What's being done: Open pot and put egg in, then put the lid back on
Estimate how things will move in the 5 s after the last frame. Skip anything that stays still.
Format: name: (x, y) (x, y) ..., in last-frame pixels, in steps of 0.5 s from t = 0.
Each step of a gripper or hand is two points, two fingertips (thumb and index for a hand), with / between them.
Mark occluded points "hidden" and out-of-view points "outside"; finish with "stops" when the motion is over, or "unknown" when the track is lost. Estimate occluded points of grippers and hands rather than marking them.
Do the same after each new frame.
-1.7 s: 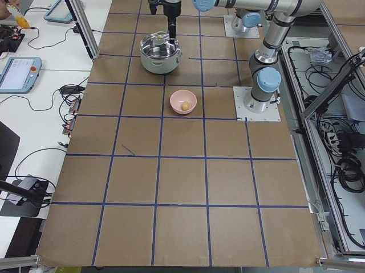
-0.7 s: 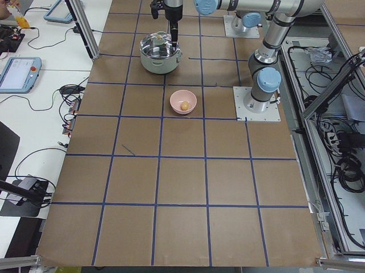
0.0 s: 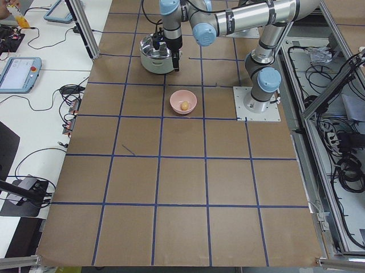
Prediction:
glass pot lid: (160, 44) (160, 44) (160, 44) (160, 44) (160, 44) (160, 44) (160, 44) (160, 44) (162, 32) (164, 18) (167, 10)
human hand: (12, 11)/(19, 7) (24, 16)/(30, 14) (33, 21)/(38, 19) (34, 22)/(40, 20) (34, 22)/(40, 20) (34, 22)/(40, 20) (34, 22)/(40, 20) (34, 22)/(40, 20) (27, 20)/(35, 19) (19, 17)/(29, 17) outside
robot's left gripper: (177, 77)/(178, 65) (181, 92)/(184, 79) (180, 100)/(187, 88) (183, 107)/(191, 97) (182, 108)/(191, 98) (180, 109)/(188, 99) (179, 107)/(189, 98) (178, 107)/(189, 100) (178, 108)/(189, 100) (179, 109)/(189, 102) (181, 109)/(187, 104)
robot's right gripper: (167, 7)/outside (159, 30)/(161, 21) (159, 38)/(161, 29) (156, 42)/(158, 32) (156, 42)/(157, 34) (157, 43)/(157, 37) (158, 44)/(158, 38) (158, 44)/(158, 39) (158, 38)/(158, 33) (161, 17)/(161, 12) outside

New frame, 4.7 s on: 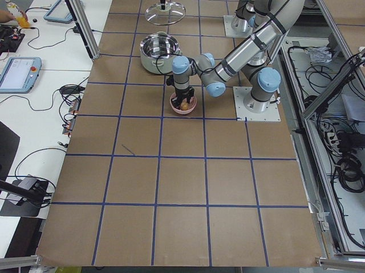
brown egg: (184, 106) (183, 106) (182, 105) (179, 100) (174, 90) (168, 78) (164, 63) (161, 49) hidden hidden hidden
glass pot lid: (165, 13) (169, 8) (172, 4) (173, 1) (173, 1) (173, 1) hidden hidden hidden hidden hidden
orange drink bottle: (18, 15) hidden hidden hidden hidden hidden hidden hidden hidden hidden (14, 3)
robot's left gripper: (179, 109)/(189, 103) (181, 109)/(187, 105) (179, 108)/(185, 104) (179, 106)/(184, 101) (174, 97)/(178, 92) (165, 82)/(169, 76) (160, 62)/(162, 57) (158, 51)/(159, 45) (155, 53)/(157, 47) (152, 52)/(156, 41) (162, 51)/(165, 39)
robot's right gripper: (163, 10)/(163, 6) outside outside stops

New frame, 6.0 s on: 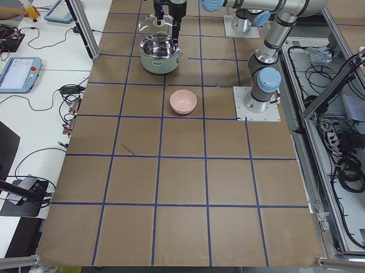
glass pot lid: (158, 26) (158, 32) (158, 38) (159, 44) stops
robot's right gripper: (159, 22)/(157, 17) (160, 35)/(157, 30) (161, 41)/(157, 37) (160, 43)/(156, 39) stops

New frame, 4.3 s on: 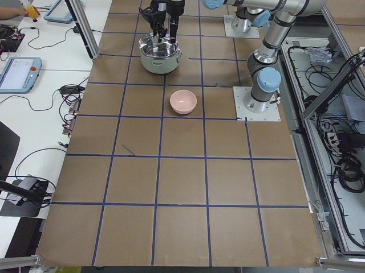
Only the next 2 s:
robot's right gripper: (160, 43)/(155, 39) (159, 43)/(155, 39) (160, 44)/(154, 38) (160, 42)/(154, 36) (162, 19)/(155, 11)

